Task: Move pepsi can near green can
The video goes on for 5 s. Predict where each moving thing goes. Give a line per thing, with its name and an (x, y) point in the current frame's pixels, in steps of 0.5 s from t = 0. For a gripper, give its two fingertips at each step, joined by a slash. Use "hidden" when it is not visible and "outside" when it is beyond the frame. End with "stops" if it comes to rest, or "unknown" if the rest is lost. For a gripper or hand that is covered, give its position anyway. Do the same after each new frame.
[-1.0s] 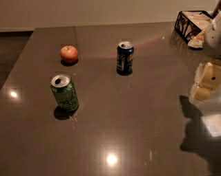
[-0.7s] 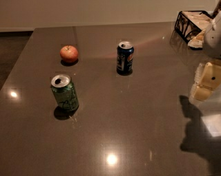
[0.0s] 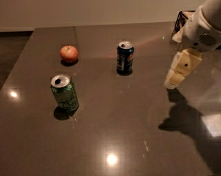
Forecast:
blue pepsi can: (125, 57) (125, 57) (125, 57) (125, 57) (125, 57) (125, 58) (124, 58) (118, 59) (108, 66) (97, 74) (87, 83)
robot gripper: (168, 87)/(173, 39) (144, 77)/(155, 36) (130, 71)/(143, 36) (122, 68)/(135, 37) (113, 65)/(126, 39) (116, 62)/(125, 43) (118, 59)/(123, 47) (113, 62)/(118, 48) (103, 69)/(107, 51) (93, 79)/(96, 59) (83, 89)/(85, 66)

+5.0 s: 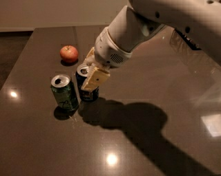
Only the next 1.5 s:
blue pepsi can: (87, 83) (87, 85) (86, 87) (86, 89)
robot gripper: (83, 89)/(85, 66) (82, 91)/(82, 69) (82, 93)/(80, 72) (81, 95)/(78, 73)

